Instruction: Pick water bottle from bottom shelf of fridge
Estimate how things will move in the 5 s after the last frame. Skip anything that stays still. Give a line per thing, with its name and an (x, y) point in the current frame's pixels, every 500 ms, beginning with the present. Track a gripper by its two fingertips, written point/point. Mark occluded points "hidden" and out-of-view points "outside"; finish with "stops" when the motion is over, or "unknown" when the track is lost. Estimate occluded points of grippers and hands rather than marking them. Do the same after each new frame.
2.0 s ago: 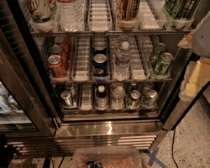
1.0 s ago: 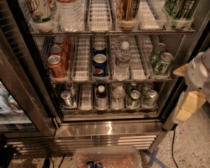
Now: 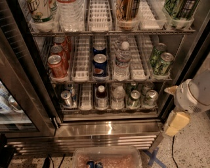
robot gripper: (164, 90)/(165, 136) (153, 95)/(153, 138) (143, 95)/(144, 135) (141, 97)/(141, 136) (140, 98)/(138, 136) (139, 101)/(130, 136) (137, 100)/(122, 133) (135, 97)/(117, 127) (135, 97)/(115, 126) (135, 97)/(113, 124) (136, 96)/(110, 121)

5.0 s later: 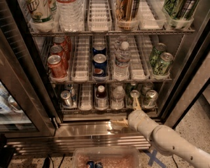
robot gripper: (136, 96)/(110, 121) (129, 99)/(110, 116) (125, 100)/(110, 115) (129, 98)/(109, 116) (133, 96)/(107, 120) (132, 97)/(108, 117) (123, 97)/(110, 108) (123, 95)/(109, 106) (126, 92)/(108, 104) (126, 90)/(108, 103) (126, 90)/(108, 102)

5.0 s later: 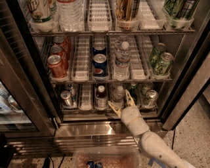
clear water bottle: (118, 97) (118, 97) (118, 97) (117, 97) (117, 97) (116, 97) (116, 97) (115, 98) (112, 99) (112, 101) (111, 107)
clear water bottle: (116, 88) (116, 88) (116, 88) (116, 88) (116, 88) (116, 88) (116, 88) (117, 90) (118, 94) (118, 95) (118, 97)
robot gripper: (126, 90)/(108, 102) (126, 89)/(109, 100) (125, 89)/(109, 99) (125, 89)/(109, 98) (124, 90)/(110, 97) (123, 90)/(110, 97) (123, 90)/(111, 96) (121, 90)/(109, 97) (118, 90)/(106, 97) (117, 92)/(106, 100) (116, 97)/(105, 108)

